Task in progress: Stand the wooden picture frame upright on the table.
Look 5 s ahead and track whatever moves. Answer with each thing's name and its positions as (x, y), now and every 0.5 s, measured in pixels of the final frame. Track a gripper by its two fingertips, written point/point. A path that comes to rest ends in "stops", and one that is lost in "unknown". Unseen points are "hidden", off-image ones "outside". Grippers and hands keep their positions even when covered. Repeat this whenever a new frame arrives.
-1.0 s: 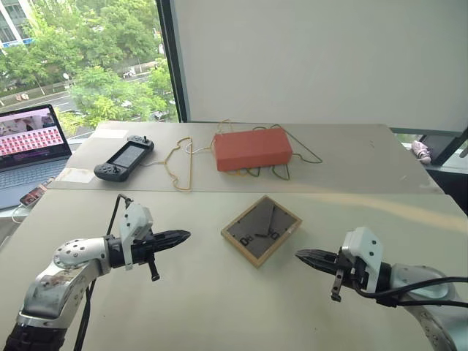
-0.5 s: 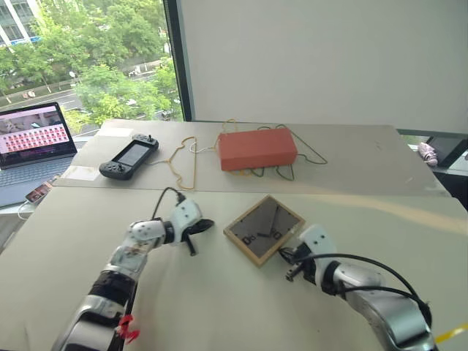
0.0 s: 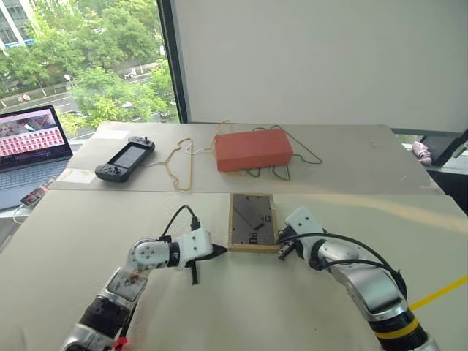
wooden picture frame: (253, 222) (244, 225) (247, 226) (242, 230) (232, 243) (241, 241) (244, 241) (245, 241) (242, 240) (239, 236) (236, 232)
left gripper: (227, 249)/(226, 250) (214, 270)/(213, 271) (211, 222)/(211, 224) (217, 230)/(217, 232) (204, 252)/(203, 254) (215, 252)/(214, 254) (192, 241)/(197, 243) (213, 236)/(209, 256) (225, 237)/(220, 256) (233, 239)/(226, 253) (236, 239)/(229, 249)
right gripper: (277, 234)/(277, 236) (267, 254)/(267, 257) (282, 231)/(282, 233) (262, 233)/(262, 235) (254, 253)/(254, 255) (263, 246)/(263, 249) (271, 249)/(271, 252) (272, 253)/(272, 255) (270, 255)/(270, 257) (270, 253)/(270, 255) (282, 242)/(282, 244)

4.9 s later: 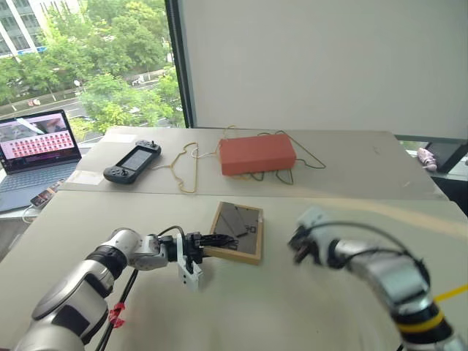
wooden picture frame: (236, 232) (237, 231) (238, 231) (239, 232) (237, 233) (236, 233) (239, 229) (245, 220) (255, 208) (255, 212) (254, 216)
left gripper: (235, 239)/(229, 249) (237, 240)/(230, 250) (238, 241)/(232, 251) (239, 241)/(233, 251) (237, 241)/(231, 251) (236, 241)/(230, 251) (229, 235)/(226, 249) (211, 221)/(216, 245) (190, 212)/(203, 238) (191, 222)/(204, 249) (192, 233)/(205, 260)
right gripper: (288, 243)/(288, 245) (260, 238)/(260, 240) (231, 234)/(232, 236) (233, 227)/(234, 229) (265, 226)/(266, 247) (261, 230)/(264, 263) (247, 233)/(251, 260) (255, 227)/(258, 247) (267, 211)/(268, 223) (267, 211)/(271, 212) (268, 211)/(273, 200)

